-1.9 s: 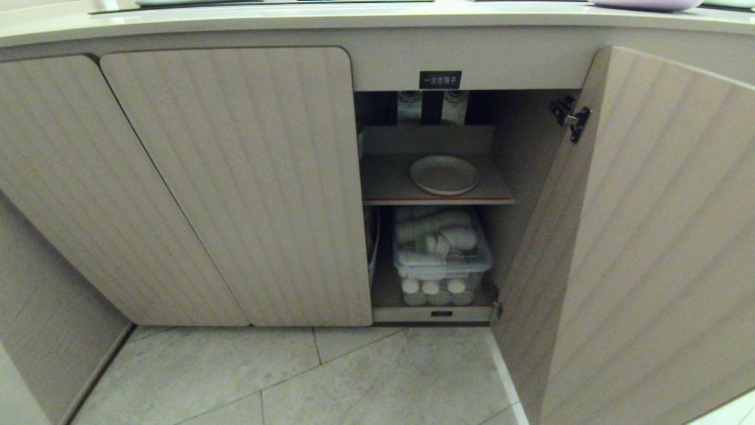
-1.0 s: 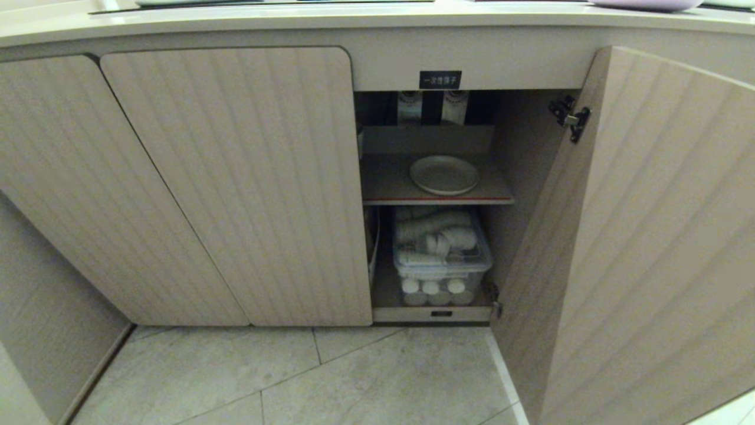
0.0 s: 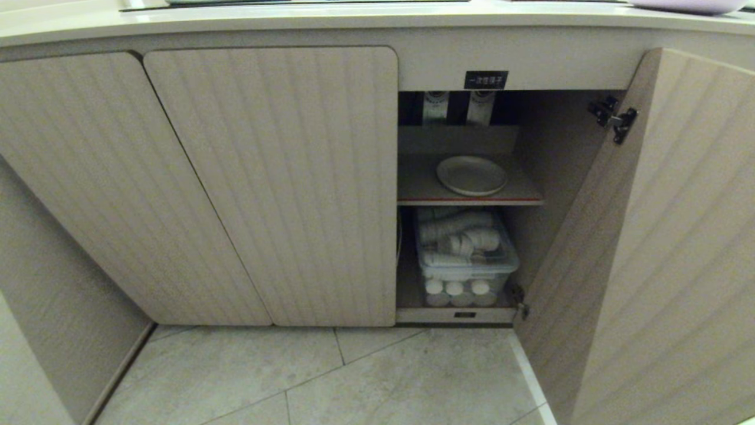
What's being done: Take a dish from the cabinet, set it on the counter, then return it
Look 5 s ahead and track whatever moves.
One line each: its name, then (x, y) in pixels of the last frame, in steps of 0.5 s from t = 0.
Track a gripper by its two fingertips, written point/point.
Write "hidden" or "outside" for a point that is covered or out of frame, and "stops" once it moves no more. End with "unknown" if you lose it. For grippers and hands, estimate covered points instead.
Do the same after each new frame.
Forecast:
round beige plate: (472, 175) (481, 175) (491, 176) (497, 181) (503, 188) (514, 206) (529, 231) (534, 241) stops

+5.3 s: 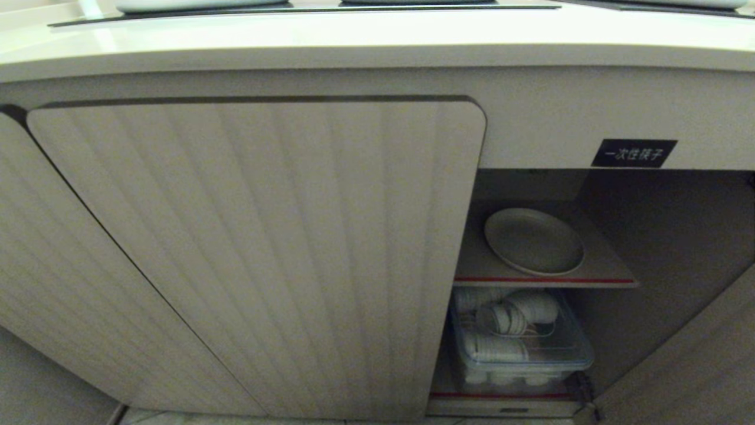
robot's right gripper: outside outside (694, 337)/(696, 336) (639, 312)/(641, 311) (620, 278)/(622, 278) (609, 269)/(611, 269) (595, 250)/(598, 250) (588, 246)/(590, 246) (585, 241)/(587, 241) (588, 239)/(590, 239) (592, 239)/(594, 239)

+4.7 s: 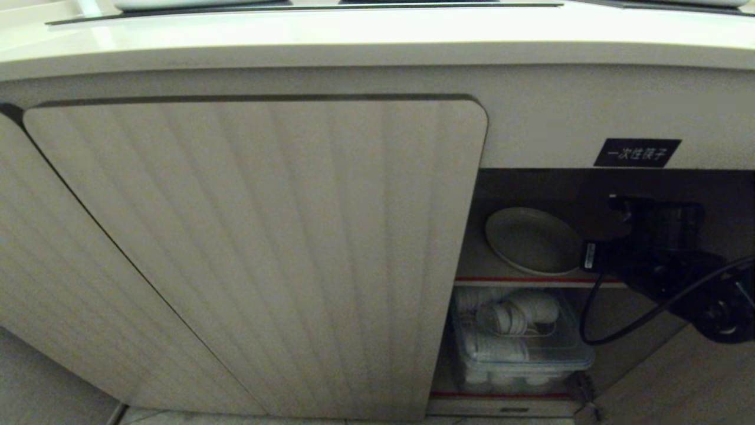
robot's right gripper: (589, 239)/(591, 239) (592, 239)/(594, 239) (586, 240)/(606, 242) (574, 236)/(618, 240) (570, 234)/(624, 239) (572, 232)/(631, 238) (571, 232)/(630, 239) (568, 232)/(626, 240) (556, 229)/(612, 237) (553, 235)/(609, 242) (553, 240)/(609, 247)

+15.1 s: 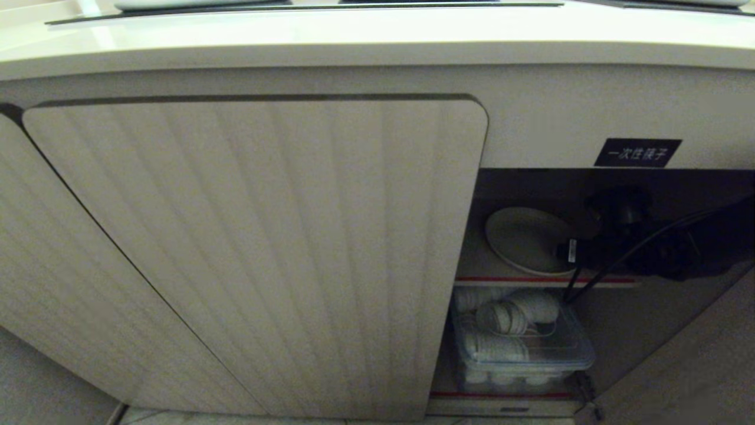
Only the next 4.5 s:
round beige plate: (534, 241) (534, 241) (534, 241) (534, 241) (534, 242) (535, 243) (539, 246) (542, 249) (544, 255) (546, 263)
robot's right gripper: (549, 247)/(602, 253) (549, 245)/(602, 253) (549, 246)/(602, 253) (561, 248)/(587, 252) (572, 249)/(576, 249) (573, 249)/(577, 250) (576, 251)/(579, 252) (581, 255)/(584, 256) (587, 256)/(591, 257) (593, 263)/(597, 264)

